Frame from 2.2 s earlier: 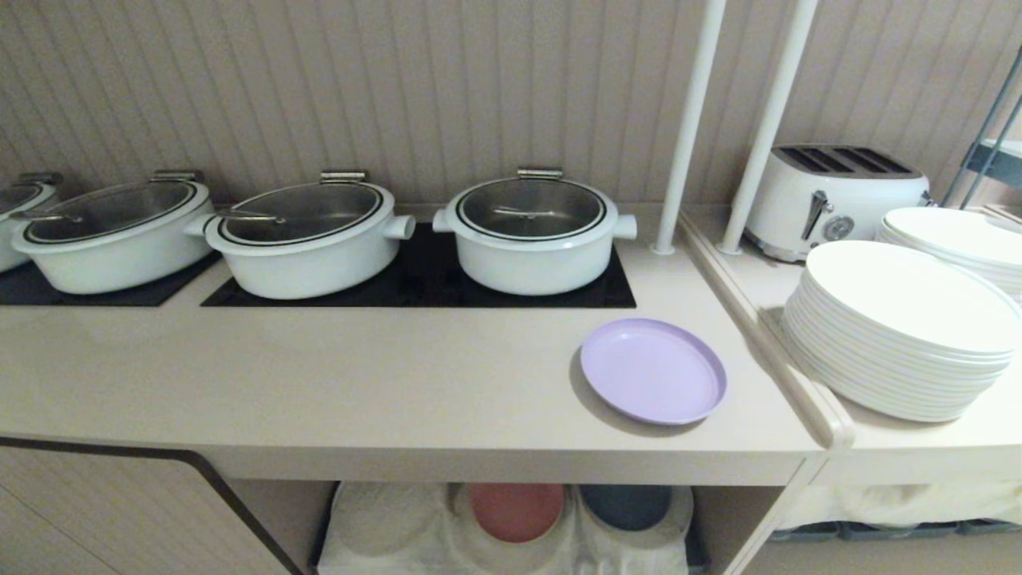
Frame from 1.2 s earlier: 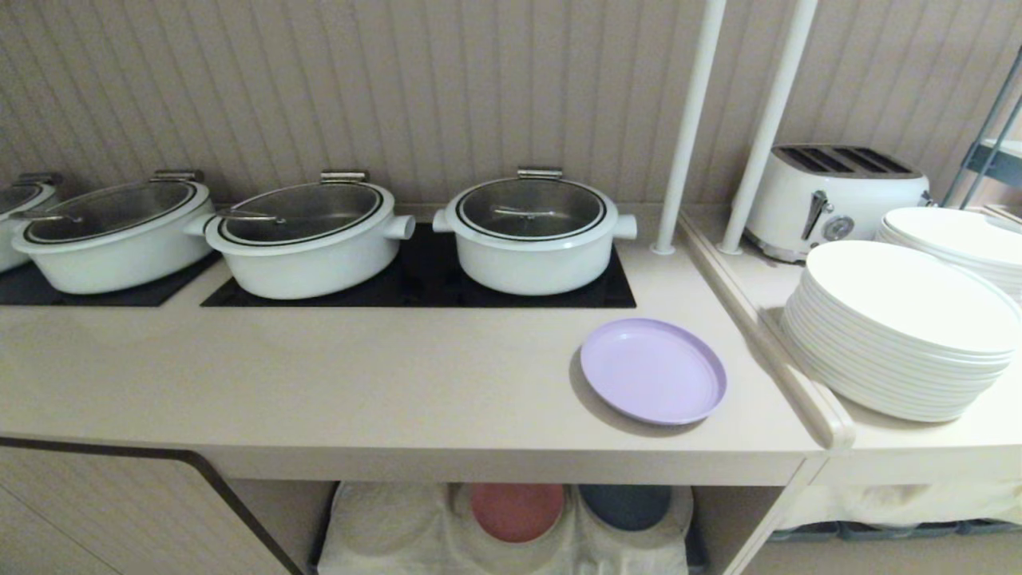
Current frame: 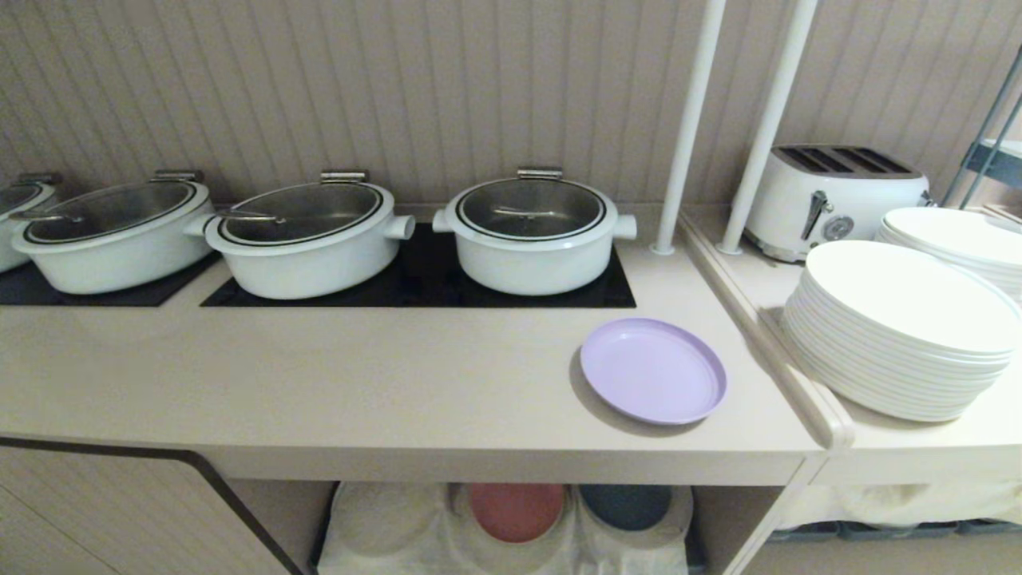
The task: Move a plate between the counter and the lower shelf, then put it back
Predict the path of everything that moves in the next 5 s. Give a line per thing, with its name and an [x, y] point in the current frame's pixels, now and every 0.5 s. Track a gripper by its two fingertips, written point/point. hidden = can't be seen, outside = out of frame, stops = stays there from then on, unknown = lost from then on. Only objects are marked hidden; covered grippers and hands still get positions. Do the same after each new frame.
robot's right gripper: outside outside outside outside outside outside [957, 366]/[960, 364] [842, 320]/[844, 318] [739, 312]/[742, 311] [732, 309]/[734, 309] [734, 340]/[736, 341]

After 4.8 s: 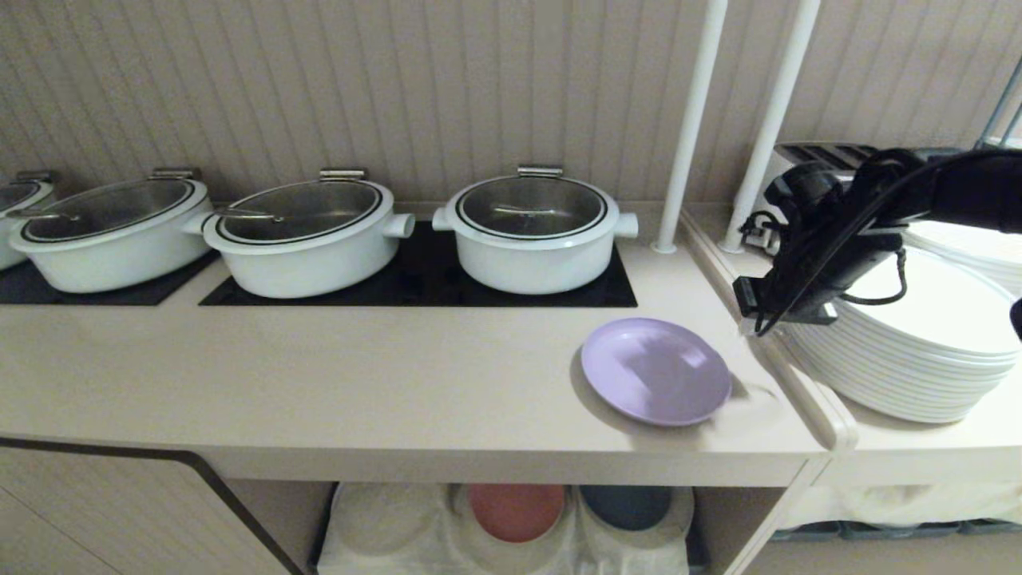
robot's right gripper: [745, 334]/[747, 334] [733, 349]/[736, 349] [718, 354]/[753, 350] [699, 351]/[744, 338] [678, 352]/[727, 338] [673, 359]/[722, 344] [684, 359]/[715, 350] [700, 353]/[704, 351] [706, 353]/[710, 351] [718, 356]/[722, 356] [733, 363]/[737, 363]

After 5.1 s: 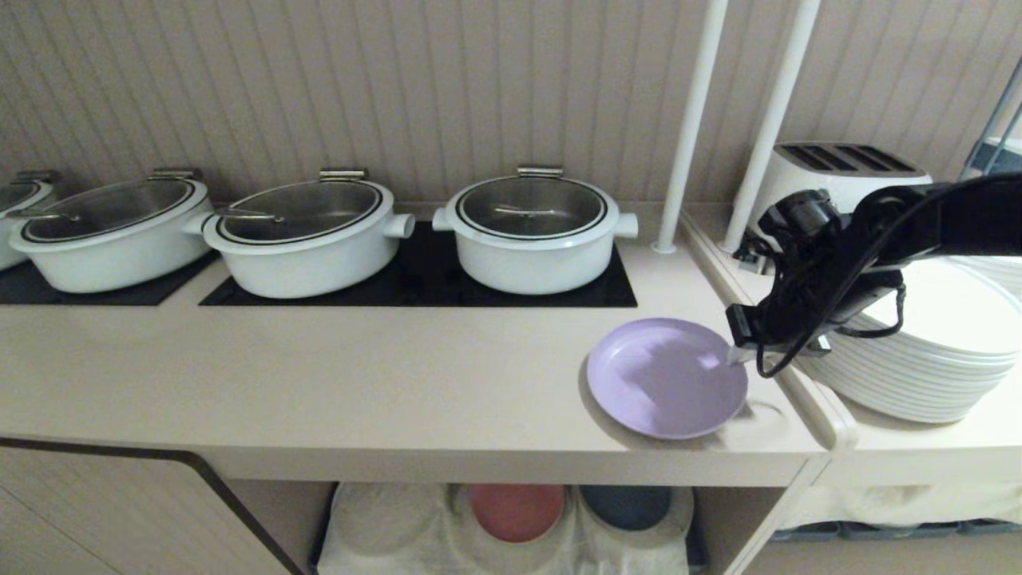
purple plate: [667, 377] [669, 376] [683, 392] [712, 441] [745, 482] [781, 537] [794, 560] [800, 571] stops
robot's right gripper: [734, 363]/[738, 363] [737, 364]/[741, 365] [757, 384]/[761, 385] [797, 432]/[801, 434] [841, 473]/[845, 474] [892, 549]/[897, 550] outside outside outside outside outside

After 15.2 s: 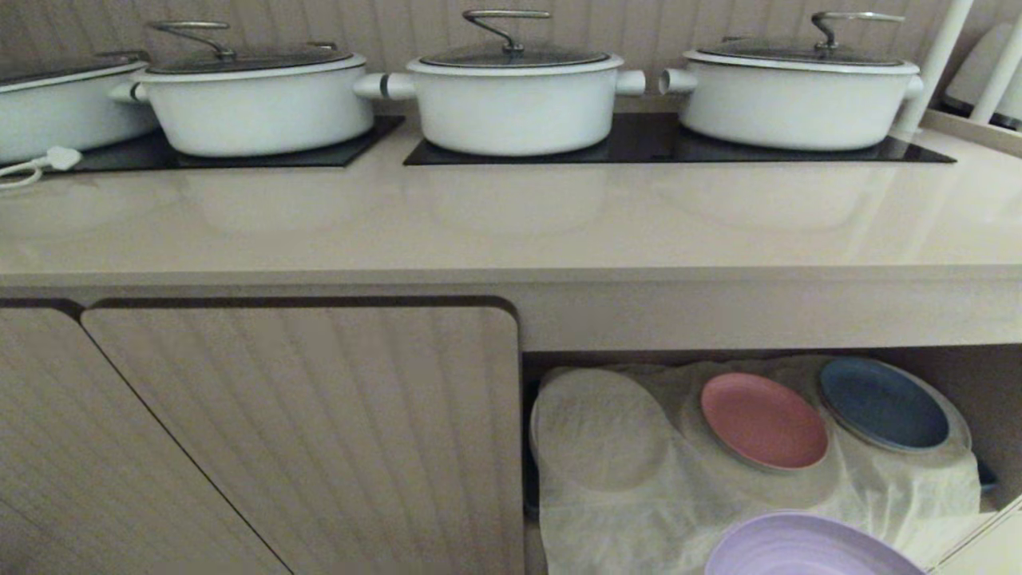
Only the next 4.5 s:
purple plate: [818, 573] [818, 573] [818, 573] [820, 569] [820, 570] [816, 572] [805, 566] [790, 556] [759, 523] [705, 486]
robot's right gripper: outside outside outside outside outside outside outside outside [872, 564]/[877, 566] [791, 504]/[795, 506]

